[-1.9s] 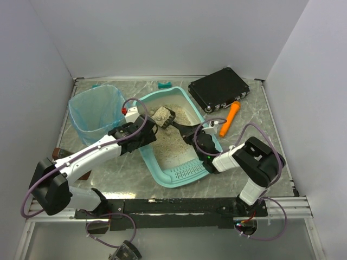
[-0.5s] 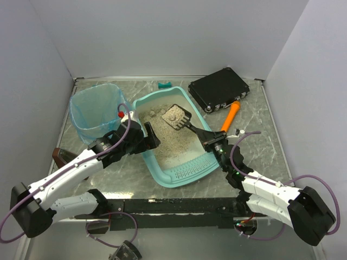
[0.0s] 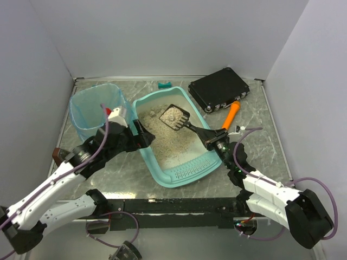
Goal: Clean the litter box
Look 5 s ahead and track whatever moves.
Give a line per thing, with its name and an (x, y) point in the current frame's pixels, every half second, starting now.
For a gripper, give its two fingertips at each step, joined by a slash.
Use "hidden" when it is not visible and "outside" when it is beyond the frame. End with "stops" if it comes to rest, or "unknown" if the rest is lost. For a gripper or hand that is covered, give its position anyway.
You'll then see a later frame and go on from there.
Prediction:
black slotted litter scoop: (184, 123) (182, 122) (184, 119) (183, 120) (181, 124) (185, 122) (182, 120) (176, 110) (148, 91) (121, 100) (119, 97)
beige litter clump: (171, 119) (169, 119) (172, 116) (172, 118) (164, 125) (168, 123) (164, 121) (157, 113) (128, 97) (107, 109) hidden
robot's left gripper: (137, 140)/(154, 136) (133, 141)/(150, 137) (130, 145)/(146, 141) (127, 145)/(143, 141) (124, 146)/(141, 141) (124, 148)/(140, 143) stops
robot's right gripper: (196, 128)/(197, 129) (196, 126)/(196, 128) (198, 123)/(198, 124) (195, 123)/(195, 124) (194, 125)/(194, 126) (197, 124)/(197, 125) (194, 123)/(195, 124) (190, 112)/(190, 113) (160, 91)/(161, 92) (124, 104)/(126, 103) (121, 97)/(123, 96)

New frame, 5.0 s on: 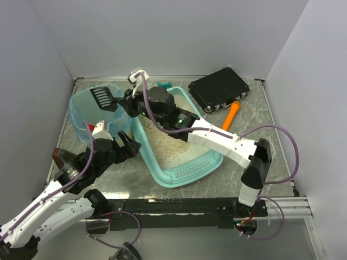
black slotted litter scoop: (113, 100) (174, 70) (173, 88) (172, 107) (165, 105) (160, 109) (163, 114) (171, 118) (170, 110) (170, 110) (173, 115)
robot's left gripper: (124, 150)/(140, 144) (127, 151)/(144, 145) (134, 146)/(151, 140) (133, 146)/(149, 138) (131, 146)/(147, 139) (130, 147)/(147, 140) (130, 147)/(146, 140) (131, 148)/(147, 141) stops
robot's right gripper: (119, 100)/(121, 99) (179, 74)/(181, 74) (190, 109)/(192, 106) (175, 113)/(175, 110) (165, 108)/(164, 106) (160, 112)/(159, 109) (164, 119)/(163, 117) (173, 122)/(172, 119) (170, 113)/(169, 110) stops

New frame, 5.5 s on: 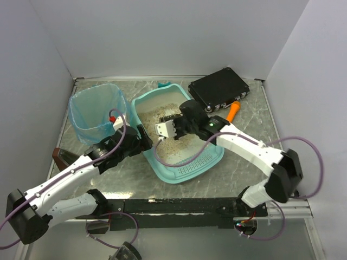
black slotted litter scoop: (175, 119) (182, 118) (184, 116) (183, 115) (184, 115) (184, 117) (178, 121) (167, 124) (164, 126) (165, 126) (170, 127)
robot's left gripper: (134, 148)/(151, 142) (138, 141)/(156, 135) (138, 142)/(155, 136) (142, 141)/(150, 139) stops
robot's right gripper: (175, 124)/(175, 122) (184, 118)/(186, 115) (184, 116)/(187, 114) (181, 112)/(183, 111) (183, 112)/(185, 112) (184, 115)/(186, 115) (182, 119)/(185, 119) (170, 123)/(172, 124) (167, 126)/(168, 127) (168, 125)/(169, 126) (175, 128)/(176, 129)

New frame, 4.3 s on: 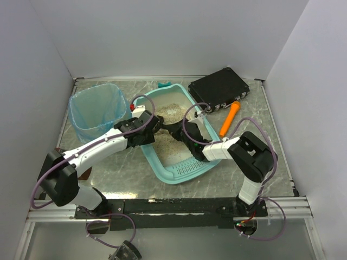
black slotted litter scoop: (163, 126) (168, 126) (172, 126) (176, 118) (181, 118) (184, 121) (186, 123) (188, 125) (186, 128) (188, 125) (190, 124)
robot's left gripper: (144, 140)/(151, 139) (143, 141)/(149, 139) (142, 141)/(148, 139) (142, 141)/(148, 139) (142, 141)/(150, 138) (142, 135)/(160, 129) (138, 136)/(155, 129) (136, 137)/(154, 131) (134, 138)/(151, 132) (132, 139)/(149, 133) (131, 140)/(148, 133)
robot's right gripper: (168, 126)/(169, 127) (171, 127)/(173, 128) (180, 128)/(181, 129) (184, 120)/(184, 121) (195, 125)/(196, 126) (195, 130)/(195, 131) (199, 128)/(199, 129) (201, 130)/(201, 131) (197, 131)/(198, 132) (197, 130)/(197, 131) (203, 126)/(203, 127)

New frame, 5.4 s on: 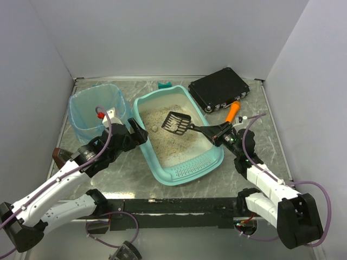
black slotted litter scoop: (188, 126) (190, 124) (190, 118) (181, 110) (171, 102) (159, 96) (131, 98) (110, 109) (116, 98) (146, 81) (181, 94)
robot's left gripper: (130, 140)/(147, 133) (129, 140)/(146, 133) (127, 141)/(143, 134) (126, 142)/(143, 134) (124, 144)/(140, 136) (122, 147)/(138, 140) (122, 151)/(138, 144) (123, 152)/(138, 145) (124, 154)/(139, 147) (132, 149)/(147, 142) (140, 140)/(157, 132)
robot's right gripper: (201, 127)/(201, 129) (203, 125)/(203, 126) (203, 119)/(204, 120) (201, 119)/(201, 120) (198, 112)/(198, 114) (173, 92)/(174, 94) (136, 90)/(138, 90) (117, 106)/(118, 104) (114, 105)/(115, 103) (159, 71)/(160, 71) (195, 93)/(197, 93)

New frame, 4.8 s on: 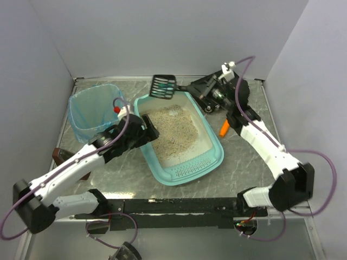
black slotted litter scoop: (176, 88) (192, 109) (197, 122) (193, 134) (180, 131) (171, 125) (170, 121) (170, 124) (172, 125) (176, 127) (175, 125)
teal litter box: (177, 135) (177, 135) (178, 137) (179, 138) (180, 138) (180, 138) (180, 137) (182, 139) (183, 142) (188, 144) (187, 143)
robot's left gripper: (141, 140)/(158, 133) (136, 141)/(152, 134) (141, 135)/(144, 135) (143, 135)/(146, 134) (145, 136)/(147, 135) (146, 134)/(148, 134) (147, 131)/(150, 130) (147, 133)/(149, 132) (145, 136)/(147, 135) (151, 138)/(153, 137) (151, 137)/(153, 136)
robot's right gripper: (186, 87)/(187, 88) (203, 108)/(205, 109) (203, 120)/(205, 120) (200, 135)/(202, 136) (187, 130)/(188, 132) (177, 123)/(178, 125) (178, 119)/(179, 121) (179, 122)/(180, 123) (182, 124)/(183, 125) (190, 125)/(190, 126) (187, 123)/(188, 125)

